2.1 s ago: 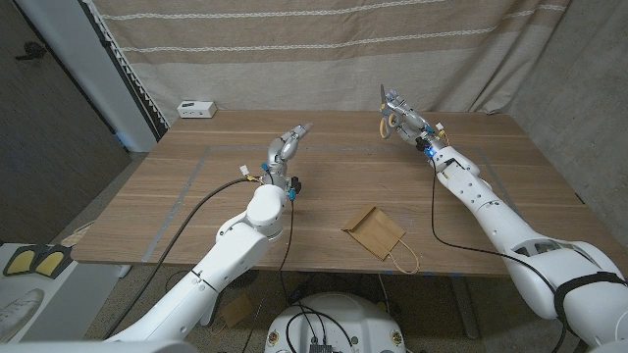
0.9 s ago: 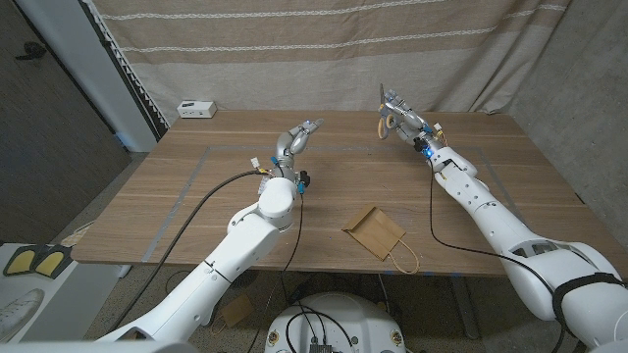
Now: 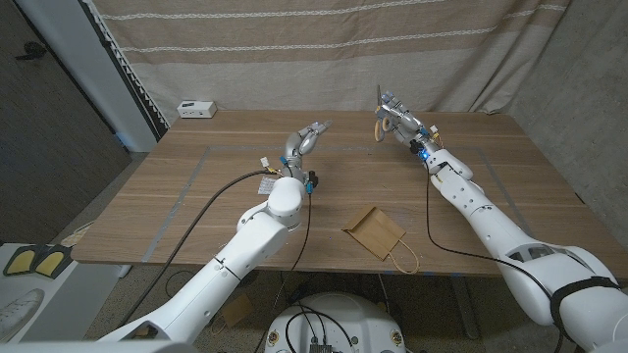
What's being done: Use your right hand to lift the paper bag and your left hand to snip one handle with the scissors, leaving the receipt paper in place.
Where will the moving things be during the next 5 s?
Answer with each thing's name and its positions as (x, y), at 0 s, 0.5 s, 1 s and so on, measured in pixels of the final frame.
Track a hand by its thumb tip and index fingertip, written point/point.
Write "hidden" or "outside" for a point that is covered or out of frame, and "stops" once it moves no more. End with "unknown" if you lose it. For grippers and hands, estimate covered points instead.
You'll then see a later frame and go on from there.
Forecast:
left robot hand: (329, 123)/(318, 124) (336, 122)/(323, 124) (341, 123)/(328, 124) (347, 123)/(334, 124) (351, 124)/(337, 125) (353, 125)/(339, 125) (354, 125)/(339, 125) (357, 127)/(342, 128) (359, 129)/(344, 131) (362, 131)/(348, 132) (365, 133)/(352, 132)

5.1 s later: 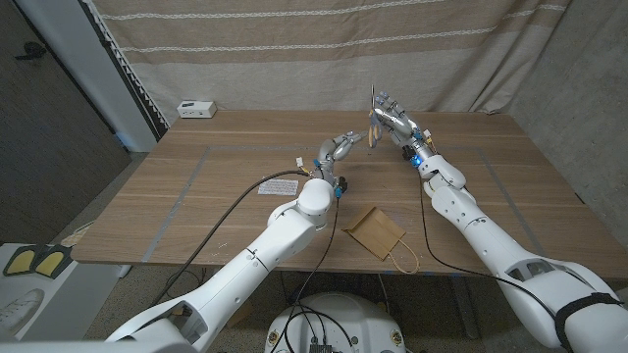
left robot hand: (366, 133)/(352, 132) (368, 134)/(354, 133) (369, 136)/(356, 134) (371, 136)/(358, 135) (371, 136)/(360, 135) (371, 136)/(361, 135) (372, 136)/(363, 135) stops

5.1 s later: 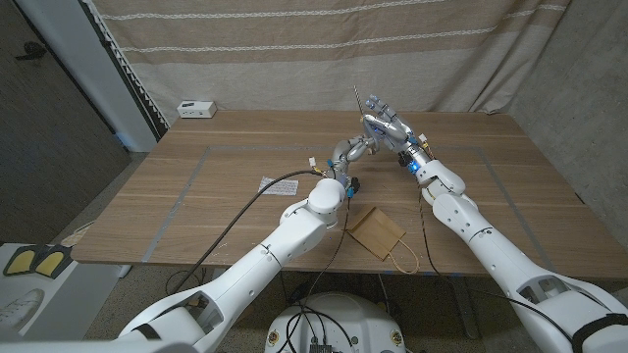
grey and yellow scissors: (366, 124) (365, 124) (365, 124) (364, 124) (365, 124) (363, 124) (358, 123) (348, 122) (340, 122) (332, 122) (328, 120)
left robot hand: (376, 139)/(367, 136) (374, 139)/(366, 136) (373, 140)/(365, 136) (371, 140)/(364, 135) (371, 140)/(364, 135) (371, 140)/(363, 134) (364, 139)/(356, 133) (355, 136)/(346, 132) (349, 134)/(340, 132) (343, 132)/(334, 132) (339, 130)/(331, 130)
right robot hand: (365, 117)/(368, 103) (364, 116)/(367, 102) (364, 116)/(366, 102) (363, 117)/(365, 102) (365, 115)/(367, 102) (365, 117)/(369, 103) (369, 122)/(373, 102) (373, 121)/(378, 101) (375, 121)/(381, 101) (376, 121)/(383, 102) (379, 120)/(386, 102)

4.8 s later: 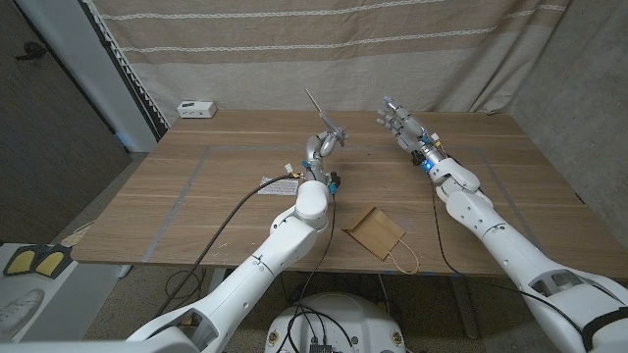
grey and yellow scissors: (328, 122) (327, 118) (324, 118) (319, 119) (315, 119) (317, 119) (315, 119) (314, 119) (312, 121) (310, 126) (305, 127)
left robot hand: (339, 131)/(331, 131) (339, 129)/(330, 129) (335, 127)/(327, 128) (332, 125)/(322, 128) (331, 123)/(318, 129) (330, 123)/(318, 131) (327, 122)/(317, 131) (327, 122)/(316, 132) (326, 124)/(314, 134) (321, 126)/(312, 137) (315, 125)/(308, 138)

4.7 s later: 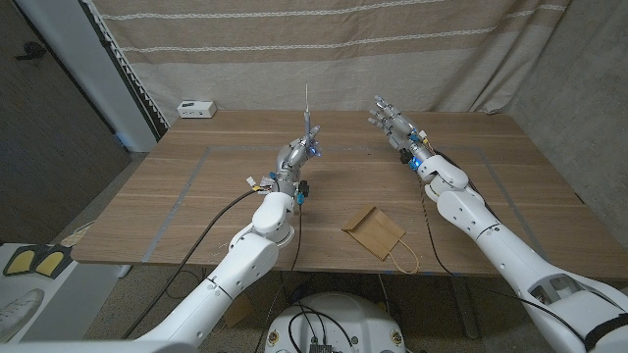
grey and yellow scissors: (308, 127) (303, 127) (299, 128) (295, 130) (291, 131) (286, 131) (283, 135) (285, 135) stops
left robot hand: (319, 126)/(310, 138) (313, 125)/(306, 138) (309, 124)/(302, 139) (301, 124)/(299, 140) (293, 123)/(294, 140) (288, 122)/(291, 140) (284, 120)/(289, 141) (285, 120)/(290, 141) stops

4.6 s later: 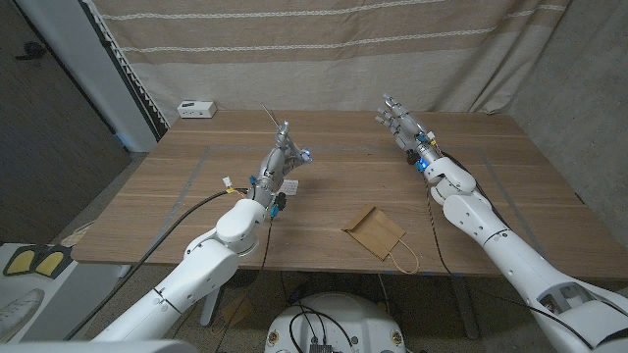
grey and yellow scissors: (286, 136) (289, 137) (291, 137) (293, 137) (295, 137) (297, 137) (298, 136) (302, 135) (305, 134) stops
left robot hand: (286, 122)/(291, 143) (290, 123)/(293, 144) (293, 125)/(295, 145) (296, 126)/(297, 146) (302, 131)/(299, 147) (308, 136)/(300, 149) (312, 139)/(301, 149) (317, 141)/(303, 148) (322, 142)/(306, 147) (325, 137)/(308, 145) (325, 136)/(311, 144)

